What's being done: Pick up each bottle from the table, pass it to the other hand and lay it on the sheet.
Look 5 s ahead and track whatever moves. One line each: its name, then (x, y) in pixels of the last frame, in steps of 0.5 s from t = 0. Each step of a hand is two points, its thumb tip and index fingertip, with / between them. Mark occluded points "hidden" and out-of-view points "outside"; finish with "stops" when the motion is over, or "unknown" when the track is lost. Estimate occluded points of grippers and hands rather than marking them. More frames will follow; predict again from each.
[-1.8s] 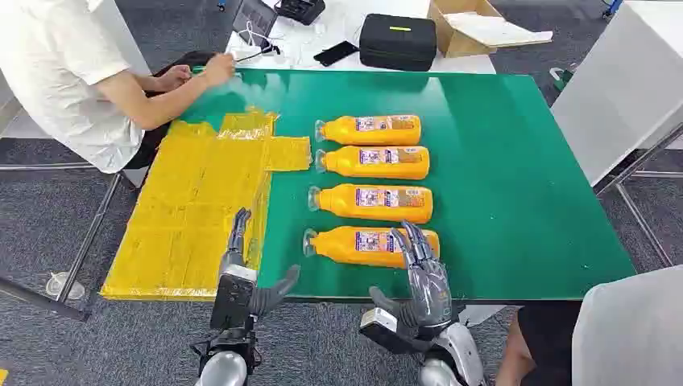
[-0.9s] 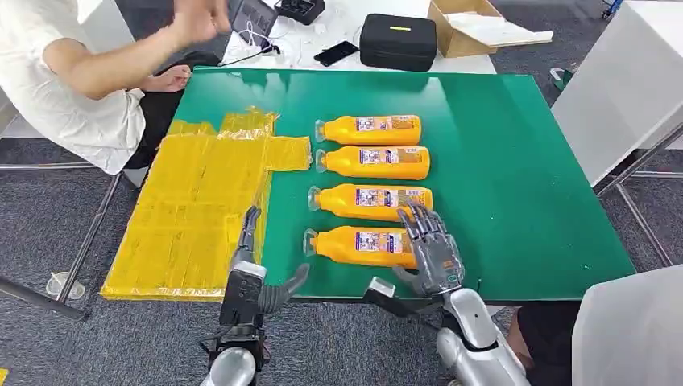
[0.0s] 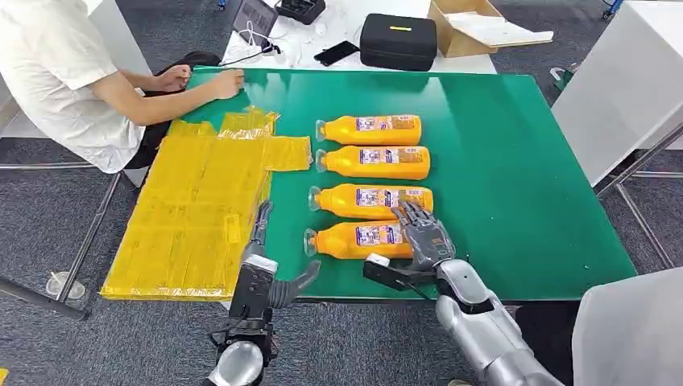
orange detergent bottle: (371, 240) (370, 240) (370, 241) (374, 240) (376, 236) (374, 222) (371, 208) (331, 227) (297, 245) (293, 247) (301, 248)
left robot hand: (317, 261)/(268, 203) (324, 265)/(276, 204) (329, 269)/(283, 205) (329, 269)/(283, 205) (329, 272)/(286, 207) (329, 280)/(295, 215) (330, 289)/(304, 222) (324, 275)/(294, 211) (314, 253)/(277, 194) (308, 239)/(271, 187) (315, 241)/(285, 196)
right robot hand: (395, 265)/(393, 208) (388, 263)/(385, 208) (384, 263)/(375, 215) (388, 262)/(385, 219) (389, 260)/(394, 220) (382, 254)/(398, 213) (375, 248)/(402, 206) (345, 270)/(361, 219) (319, 290)/(324, 232) (315, 294)/(320, 230) (320, 294)/(324, 221)

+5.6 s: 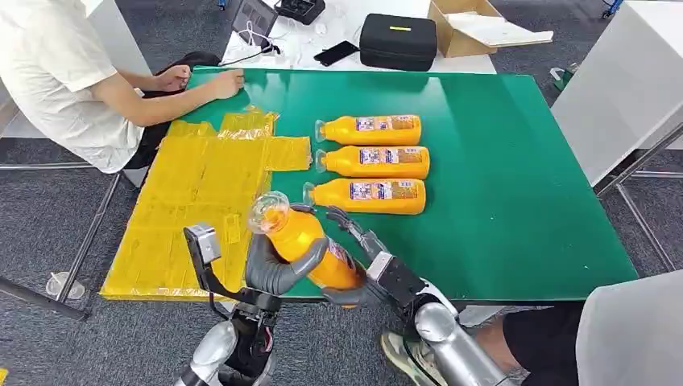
orange detergent bottle: (311, 250) (298, 245) (255, 235) (238, 234) (224, 231) (210, 227) stops
left robot hand: (323, 242)/(302, 207) (316, 239)/(293, 205) (287, 230)/(243, 200) (265, 237)/(255, 203) (251, 241)/(255, 205) (241, 243)/(248, 207) (242, 244)/(250, 204) (243, 245)/(253, 200) (255, 246)/(269, 197) (283, 248)/(296, 194) (309, 248)/(288, 193)
right robot hand: (326, 293)/(329, 211) (339, 263)/(351, 191) (388, 261)/(394, 184) (402, 256)/(408, 180) (391, 252)/(411, 176) (363, 248)/(406, 173) (361, 248)/(404, 175) (359, 248)/(402, 178) (358, 249)/(402, 180) (362, 250)/(404, 182) (379, 253)/(410, 191)
seated person's right hand: (236, 71)/(243, 76) (236, 71)/(243, 76) (236, 71)/(243, 76) (235, 71)/(243, 76) (235, 72)/(242, 77) (235, 74)/(242, 78) (236, 74)/(243, 78) (236, 74)/(244, 79) (237, 74)/(245, 79) (247, 86)/(255, 93) (295, 152)/(301, 161)
human hand with red bracelet: outside outside outside (572, 160)/(559, 156) (569, 165)/(556, 160) (563, 173)/(551, 168) (599, 158)/(586, 152) (635, 143)/(622, 136) (664, 133)/(653, 126) (679, 130)/(671, 124) outside

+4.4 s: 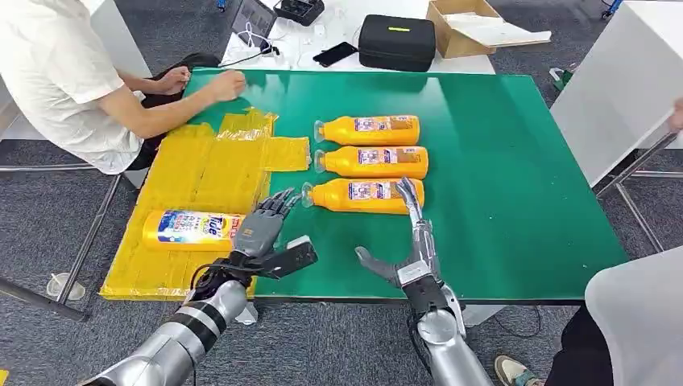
orange detergent bottle: (210, 230) (210, 230) (210, 230) (209, 226) (206, 203) (208, 171) (229, 120) stops
orange detergent bottle: (365, 195) (369, 200) (373, 210) (382, 233) (387, 226) (391, 219) (393, 214) (388, 212) (367, 203) (350, 197) (332, 204)
left robot hand: (277, 247)/(298, 194) (304, 248)/(290, 193) (322, 246)/(279, 190) (316, 236)/(261, 183) (324, 238)/(272, 183) (333, 239)/(282, 182) (341, 242)/(292, 182) (343, 245)/(296, 186) (331, 245)/(286, 201) (326, 249)/(287, 209) (326, 240)/(286, 204)
right robot hand: (359, 250)/(402, 180) (376, 252)/(409, 189) (391, 256)/(414, 197) (398, 259)/(415, 198) (401, 249)/(414, 195) (405, 241)/(413, 194) (412, 241)/(413, 201) (406, 243)/(412, 200) (380, 242)/(391, 194) (359, 237)/(374, 186) (342, 246)/(358, 196)
seated person's right hand: (238, 72)/(245, 79) (285, 139)/(292, 148) (326, 197)/(331, 208) (325, 214)/(331, 227) (271, 192)/(282, 204) (233, 161)/(248, 171) (251, 97)/(264, 105) (239, 73)/(248, 80) stops
seated person's left hand: (182, 68)/(189, 75) (187, 73)/(194, 82) (190, 77)/(199, 88) (191, 77)/(199, 89) (190, 77)/(199, 89) (190, 78)/(198, 87) (188, 77)/(197, 82) stops

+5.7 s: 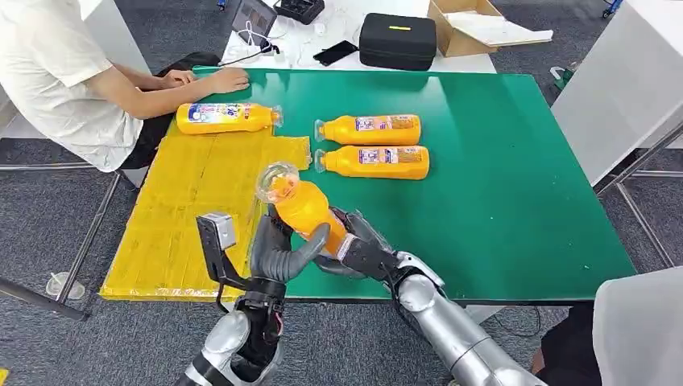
orange detergent bottle: (307, 214) (311, 213) (314, 212) (271, 202) (254, 198) (249, 207) (244, 214) (255, 216) stops
left robot hand: (326, 227)/(285, 196) (328, 226)/(288, 196) (323, 221)/(280, 191) (288, 221)/(259, 173) (267, 222)/(258, 172) (261, 227)/(268, 187) (263, 231)/(268, 193) (275, 234)/(287, 197) (295, 233)/(306, 176) (316, 237)/(322, 162) (334, 260)/(323, 186)
right robot hand: (317, 259)/(334, 209) (319, 262)/(337, 209) (333, 251)/(357, 179) (479, 240)/(542, 175) (530, 238)/(586, 171) (490, 223)/(551, 166) (446, 207)/(527, 162) (438, 205)/(518, 164) (441, 211)/(522, 173) (439, 223)/(512, 184) (414, 244)/(448, 194)
seated person's right hand: (240, 70)/(249, 77) (240, 70)/(249, 77) (240, 70)/(249, 77) (240, 70)/(249, 77) (240, 70)/(249, 77) (240, 70)/(249, 77) (240, 70)/(249, 77) (240, 70)/(249, 77) (231, 61)/(240, 70) (245, 71)/(251, 82) (339, 149)/(336, 163)
human hand with red bracelet: outside outside outside outside (657, 160)/(640, 141) (630, 158)/(606, 144) (608, 154)/(587, 142) outside outside outside outside

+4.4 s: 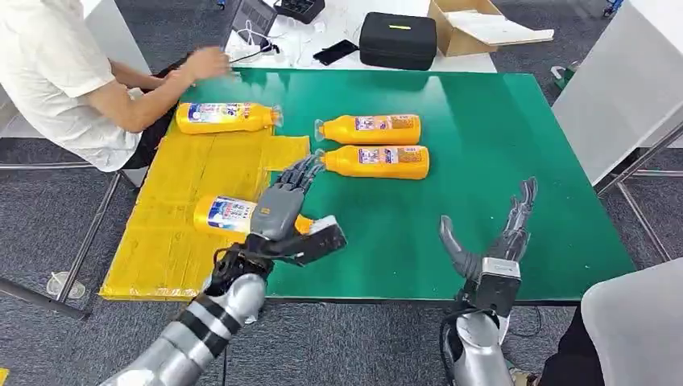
orange detergent bottle: (259, 219) (259, 219) (259, 219) (259, 219) (237, 205) (223, 146) stops
orange detergent bottle: (374, 162) (376, 164) (386, 194) (397, 223) (399, 214) (401, 208) (391, 205) (388, 194) (386, 181) (333, 214) (303, 233)
left robot hand: (313, 231)/(322, 156) (331, 258)/(322, 186) (347, 267)/(326, 187) (363, 275)/(330, 188) (371, 271)/(339, 182) (376, 270)/(350, 180) (370, 262)/(334, 179) (350, 256)/(309, 190) (323, 254)/(285, 210) (319, 246)/(277, 209) (317, 237)/(277, 199)
right robot hand: (445, 218)/(527, 181) (414, 244)/(451, 193) (412, 245)/(435, 196) (410, 246)/(418, 199) (417, 239)/(425, 191) (420, 238)/(420, 197) (402, 239)/(414, 199) (389, 234)/(411, 194) (381, 226)/(409, 183) (345, 260)/(362, 209) (323, 278)/(332, 224)
seated person's right hand: (222, 52)/(231, 63) (338, 144)/(334, 158) (340, 169)/(343, 182) (343, 194)/(352, 207) (263, 196)/(277, 210) (249, 131)/(261, 141) (236, 92)/(246, 99) (229, 67)/(237, 74) stops

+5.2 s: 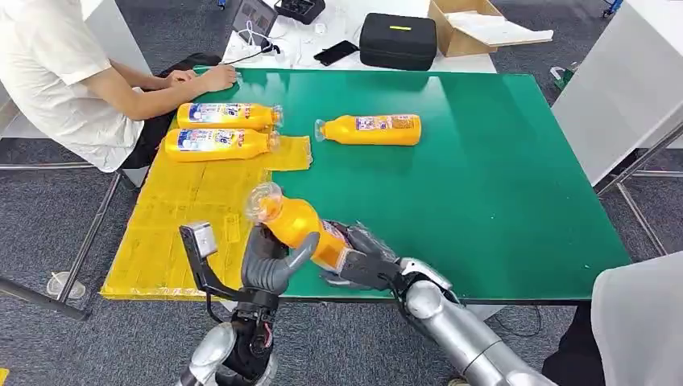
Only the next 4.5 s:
orange detergent bottle: (304, 231) (306, 232) (308, 224) (309, 213) (309, 212) (295, 208) (248, 201) (230, 201) (234, 212) (238, 218)
left robot hand: (316, 235)/(280, 193) (322, 236)/(283, 188) (325, 231)/(287, 191) (326, 222)/(290, 195) (323, 219)/(286, 192) (312, 215)/(271, 183) (273, 218)/(250, 170) (247, 224)/(249, 176) (254, 230)/(264, 189) (255, 235)/(267, 193)
right robot hand: (323, 276)/(331, 222) (327, 276)/(334, 222) (326, 271)/(336, 217) (324, 264)/(340, 211) (327, 261)/(344, 203) (349, 237)/(380, 165) (451, 219)/(517, 154) (517, 229)/(584, 161) (496, 224)/(561, 162) (462, 208)/(545, 160)
human hand with red bracelet: outside outside outside outside outside outside outside (671, 162)/(657, 147) (654, 172)/(632, 153) (638, 185)/(615, 166)

